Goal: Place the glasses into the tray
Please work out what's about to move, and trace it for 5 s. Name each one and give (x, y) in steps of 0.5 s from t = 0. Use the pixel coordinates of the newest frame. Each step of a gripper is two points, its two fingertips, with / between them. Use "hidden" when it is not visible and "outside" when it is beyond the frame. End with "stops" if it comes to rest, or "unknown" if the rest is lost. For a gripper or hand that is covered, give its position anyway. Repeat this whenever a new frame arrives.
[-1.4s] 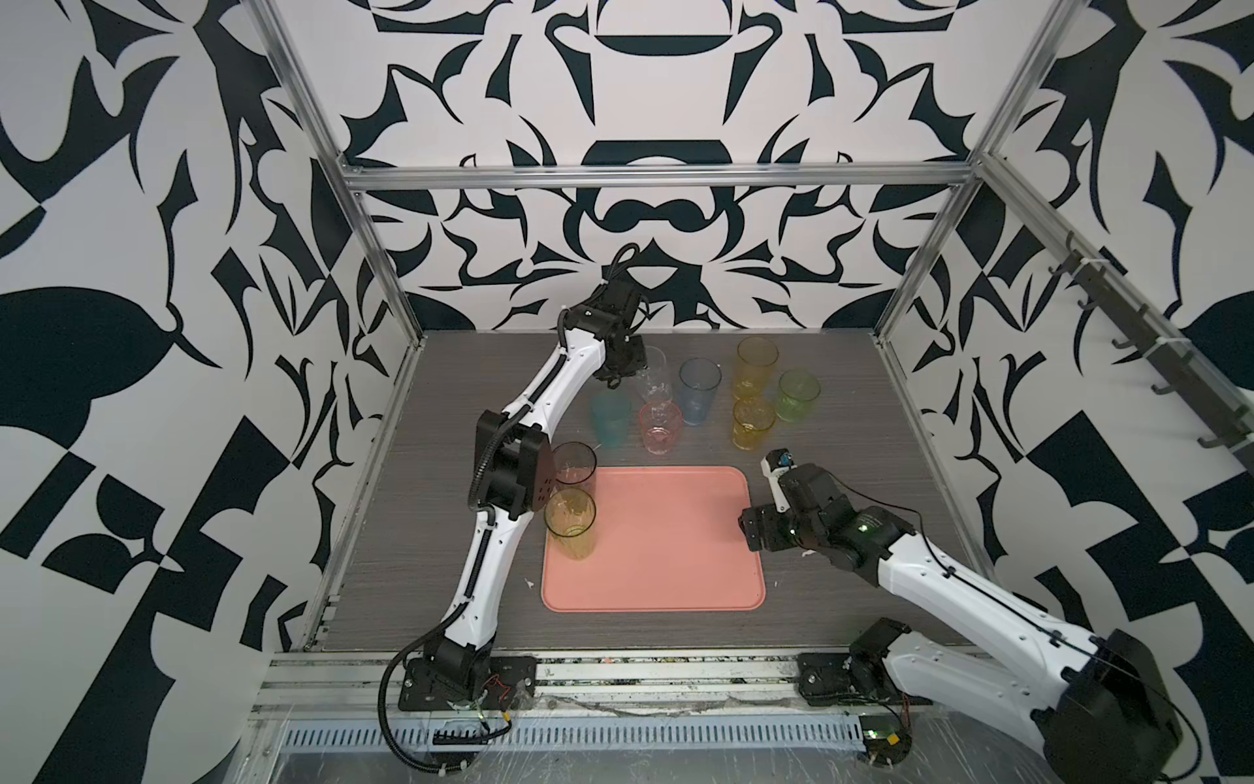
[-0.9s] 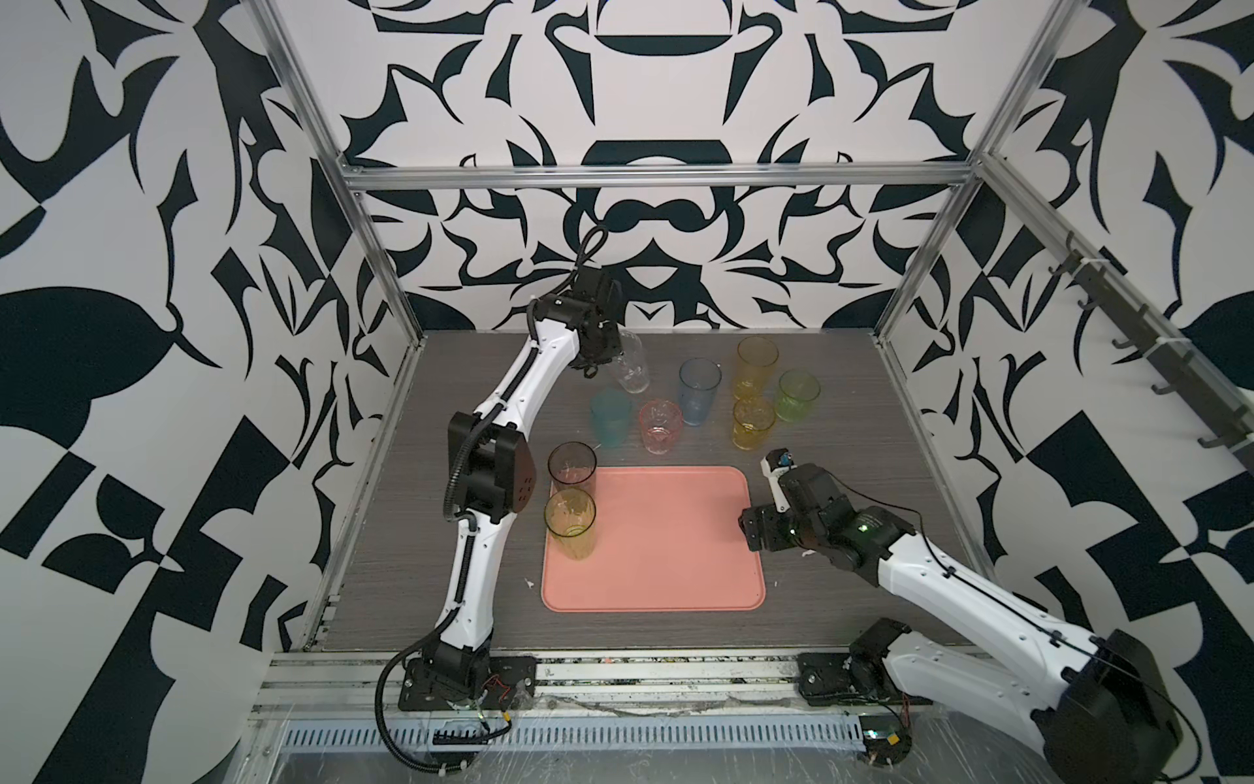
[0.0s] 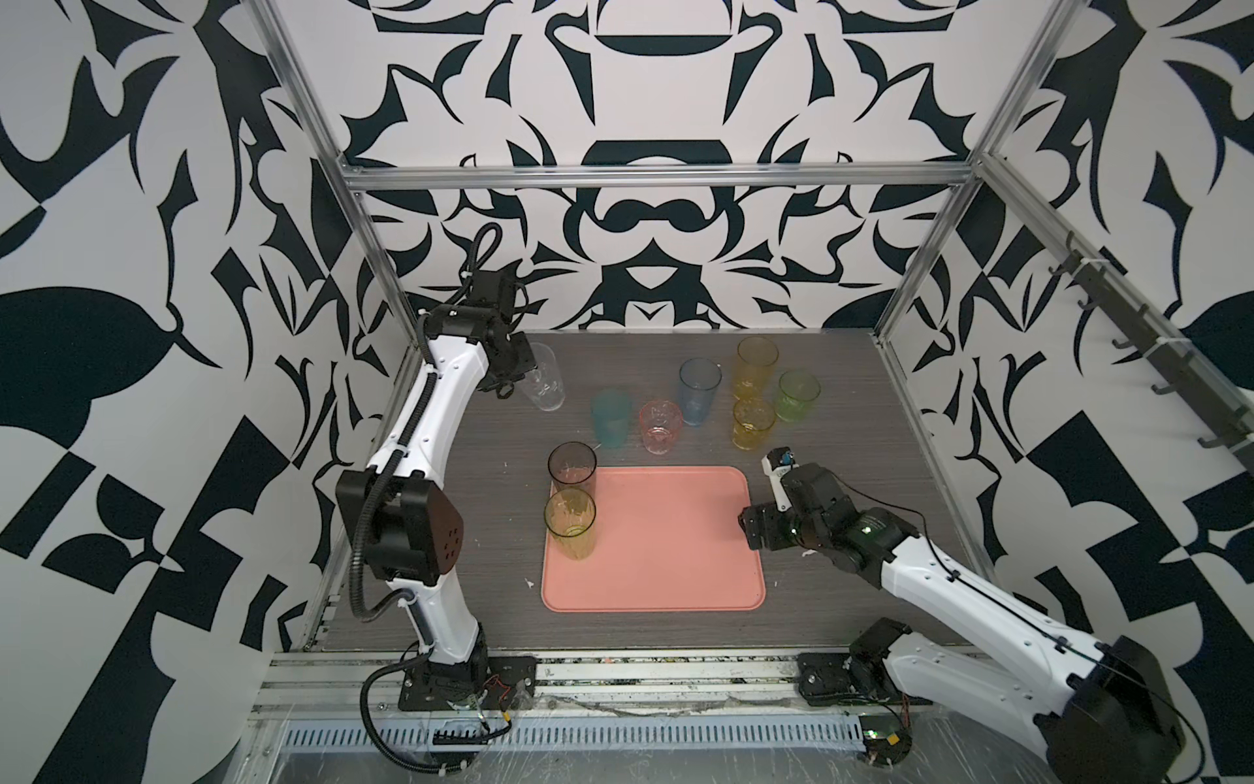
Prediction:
clear glass: (543, 376) (523, 427) (504, 477) (500, 525) (519, 561) (540, 566) (557, 568) (566, 568) stops
robot's left gripper: (512, 373)/(515, 372) (478, 416)/(482, 415) (456, 470)/(461, 469) (455, 527)/(460, 525) (483, 560)/(488, 558) (504, 571)/(509, 570) (527, 563)/(532, 563) (535, 564)/(540, 564) (539, 565)/(544, 565) (542, 564)/(549, 564) (540, 551)/(567, 551)

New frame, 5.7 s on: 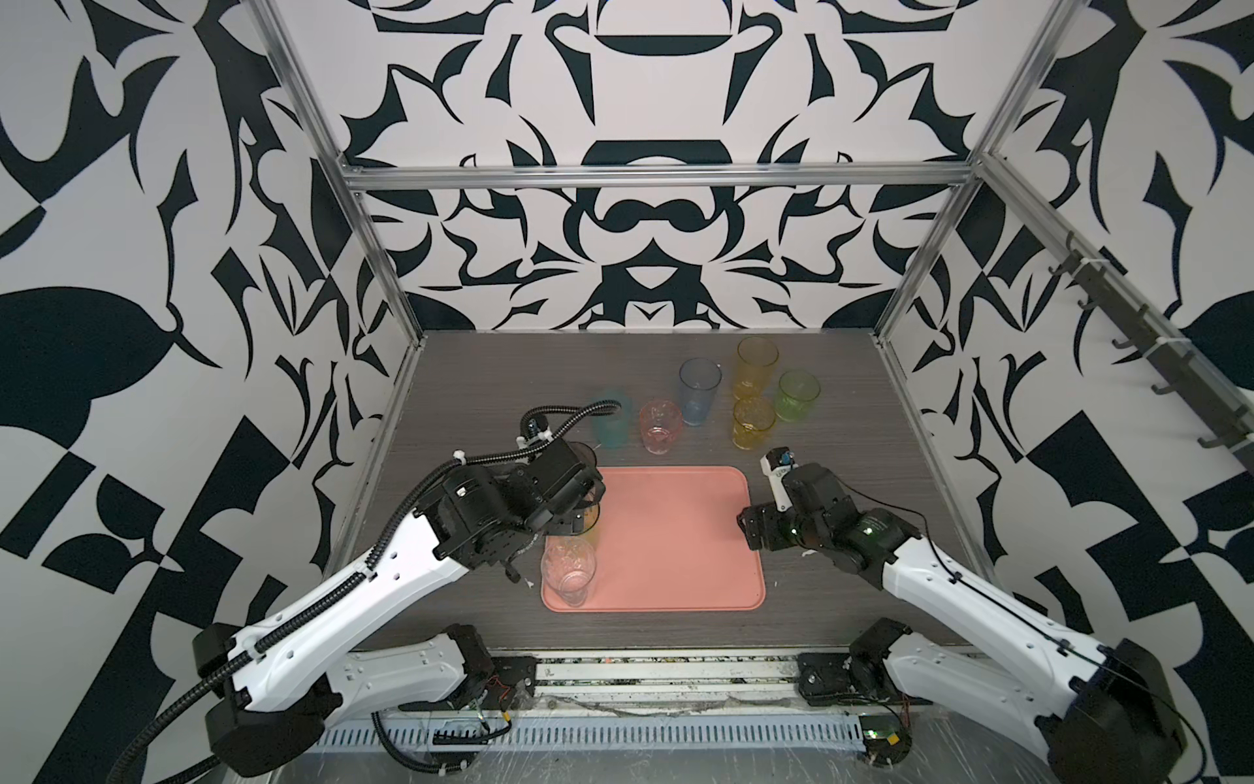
robot's left gripper: (517, 495)/(571, 495) (464, 471)/(530, 461) (454, 452)/(515, 439) (431, 437)/(491, 422) (444, 437)/(503, 425) (448, 439)/(506, 428) (452, 439)/(510, 428) (455, 439)/(513, 428) (457, 439)/(515, 428) (458, 439)/(515, 428) (471, 432)/(527, 421)
robot's right gripper: (737, 520)/(780, 512) (738, 520)/(781, 512) (736, 522)/(779, 513) (718, 470)/(761, 462) (703, 406)/(749, 403) (694, 372)/(742, 372) (703, 370)/(746, 375) (698, 371)/(733, 376) (703, 372)/(728, 376) (707, 379)/(718, 381) (714, 382)/(716, 382)

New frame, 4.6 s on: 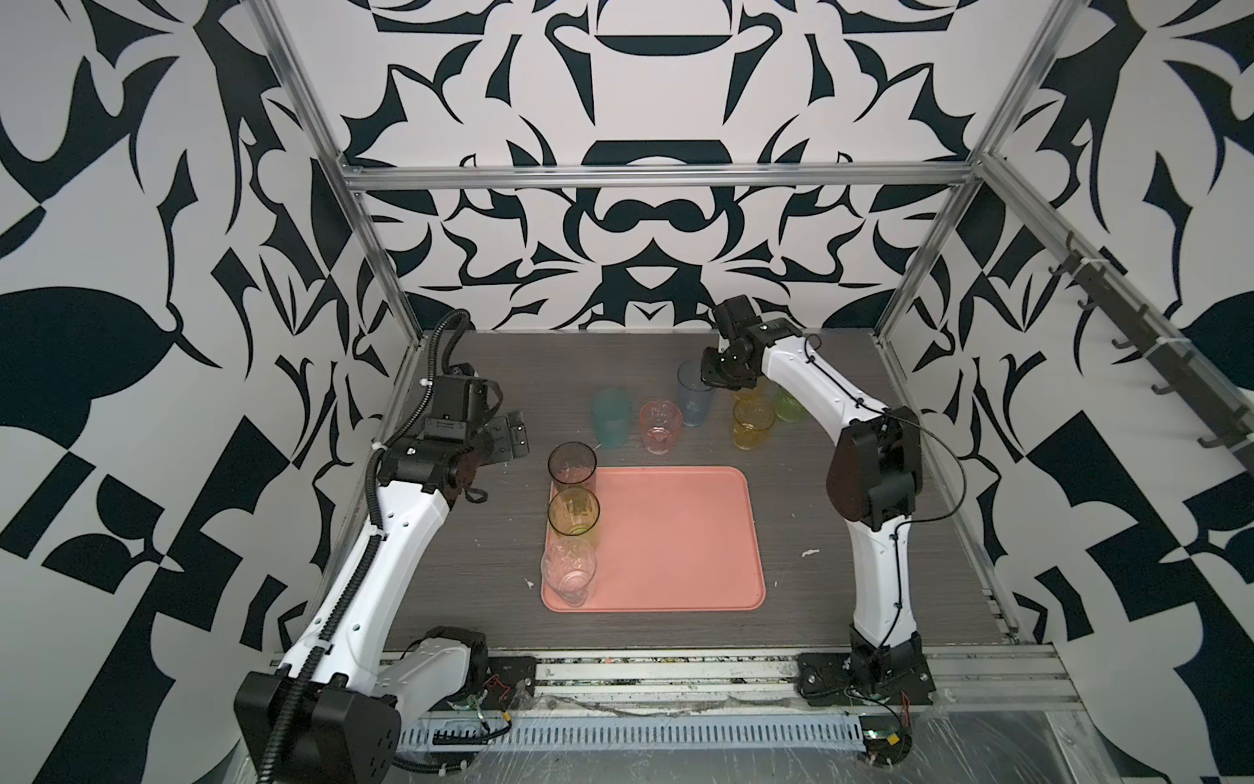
blue transparent glass: (696, 390) (696, 389) (696, 389) (694, 397) (687, 421) (680, 446) (672, 462) (664, 469) stops
robot's right gripper: (709, 379)/(716, 380) (715, 383)/(717, 383) (722, 374)/(723, 374) (721, 386)/(723, 386) (724, 403)/(725, 403) (713, 446)/(715, 445) (693, 455)/(695, 454) (686, 462)/(687, 461) (683, 464)/(684, 464) (676, 467)/(689, 464) (668, 448)/(694, 442)

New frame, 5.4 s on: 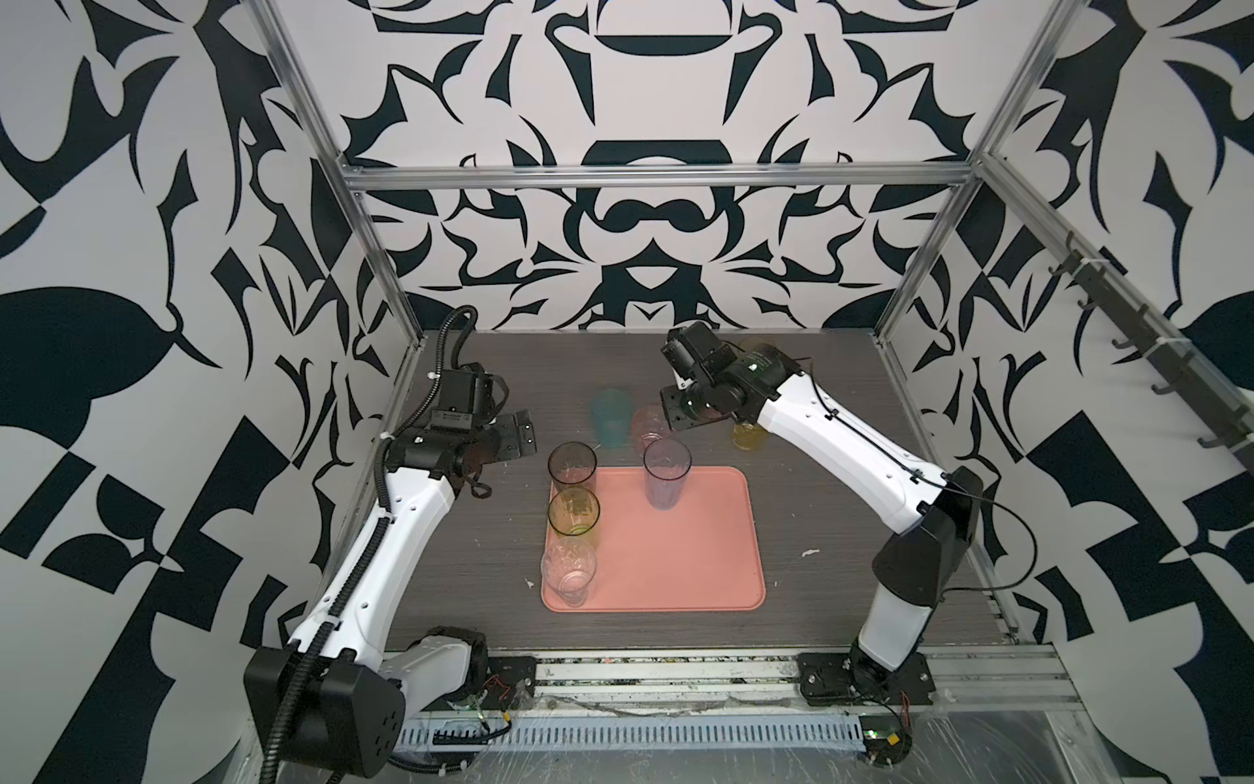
teal frosted glass: (611, 416) (611, 416) (611, 416) (611, 416) (611, 416) (611, 416) (611, 416) (609, 416) (606, 413) (608, 407) (617, 379)
robot's right gripper: (665, 414)/(692, 408) (654, 391)/(680, 384) (645, 373)/(670, 368) (630, 380)/(655, 376) (621, 390)/(645, 386) (618, 397)/(635, 395) (622, 404)/(631, 403) (624, 401)/(627, 401) (626, 401)/(627, 401) (626, 395)/(627, 395) (638, 371)/(639, 371)

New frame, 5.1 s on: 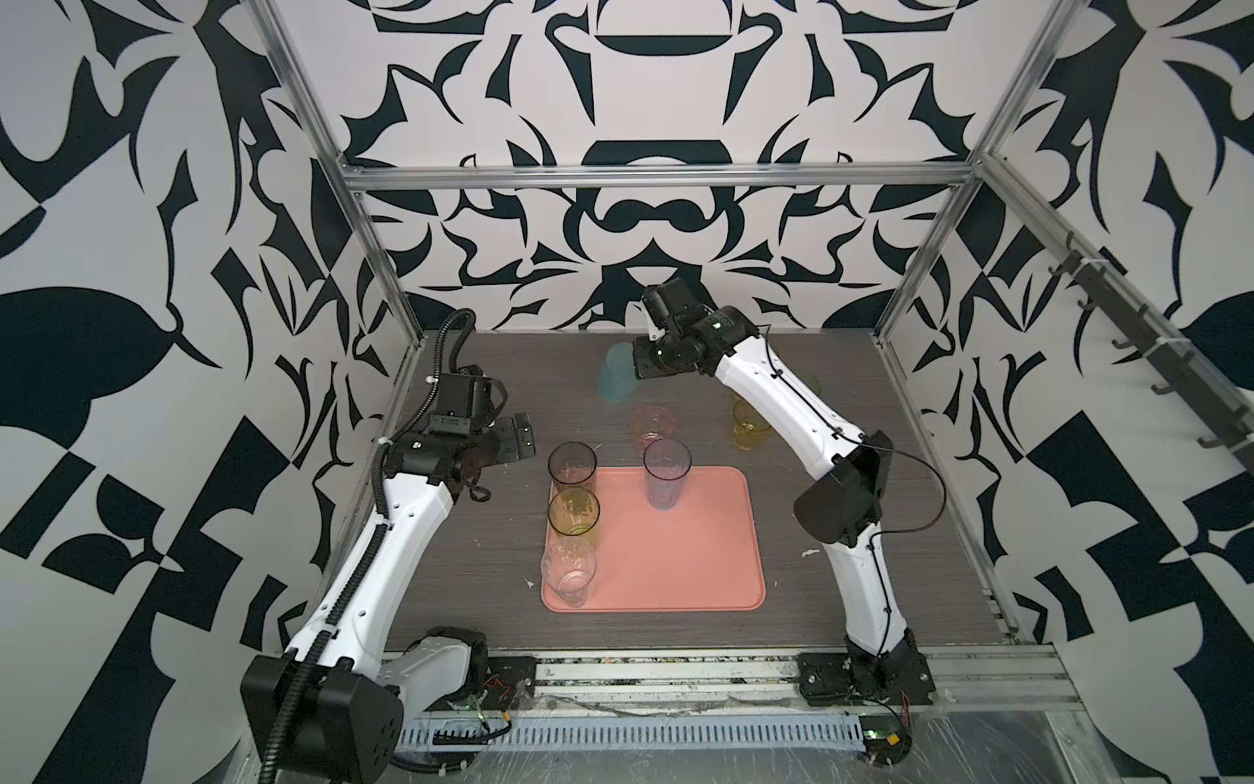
teal frosted glass: (619, 372) (652, 361) (685, 369) (712, 391) (735, 427) (741, 482) (731, 511) (709, 525) (689, 532) (677, 529) (670, 527)
robot's right gripper: (642, 363)/(643, 362) (677, 350)/(679, 349) (714, 356)/(715, 355) (743, 380)/(745, 380) (763, 417)/(765, 417) (772, 477)/(774, 477) (760, 508)/(762, 507) (735, 518)/(737, 518) (716, 523)/(717, 523) (702, 520)/(703, 519) (694, 518)/(695, 518)

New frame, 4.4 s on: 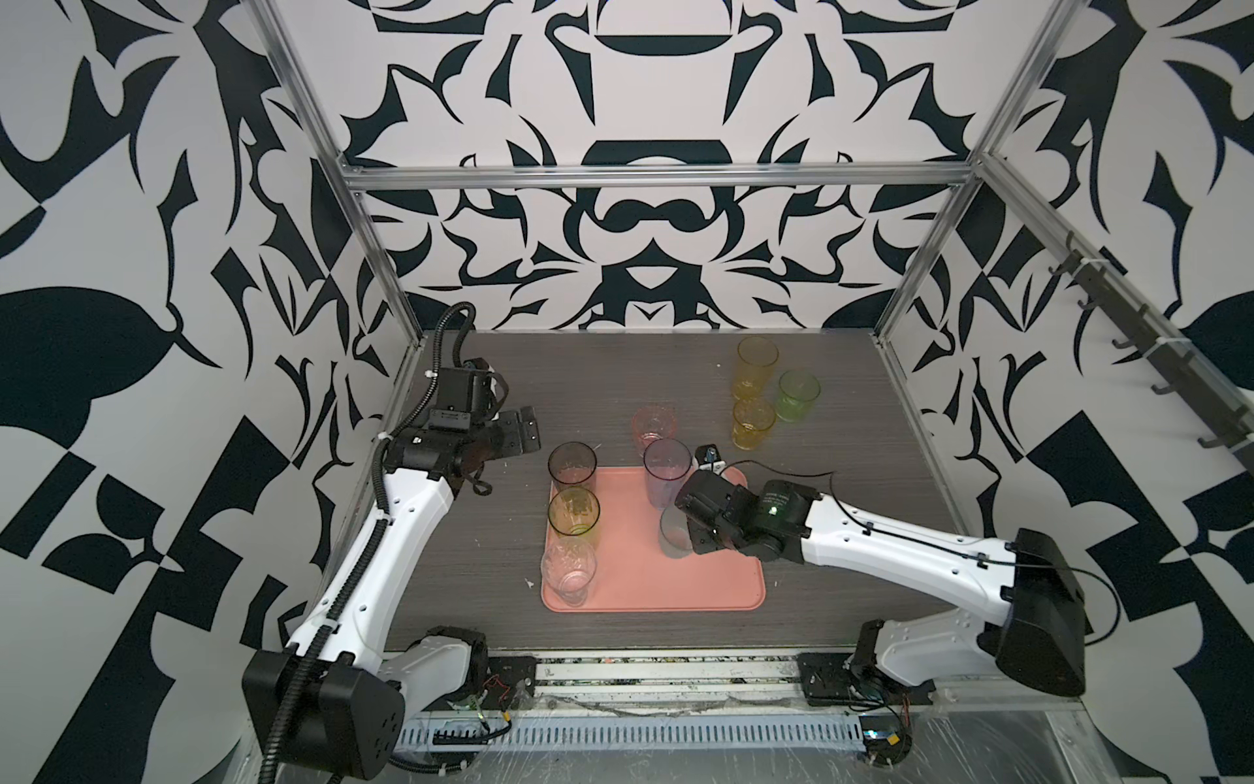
robot's left gripper: (479, 434)/(534, 425) (480, 434)/(535, 425) (481, 435)/(535, 426) (481, 435)/(535, 426) (481, 435)/(535, 426) (482, 435)/(536, 426) (499, 415)/(551, 403) (520, 412)/(568, 396) (533, 411)/(580, 396) (540, 412)/(587, 400) (543, 414)/(591, 402)
robot's right gripper: (704, 521)/(706, 520) (696, 519)/(697, 519) (689, 517)/(690, 516) (682, 517)/(686, 516) (679, 515)/(687, 513) (682, 506)/(693, 504) (712, 458)/(729, 455) (765, 387)/(789, 388) (769, 351)/(790, 355) (766, 345)/(785, 349) (766, 347)/(780, 350)

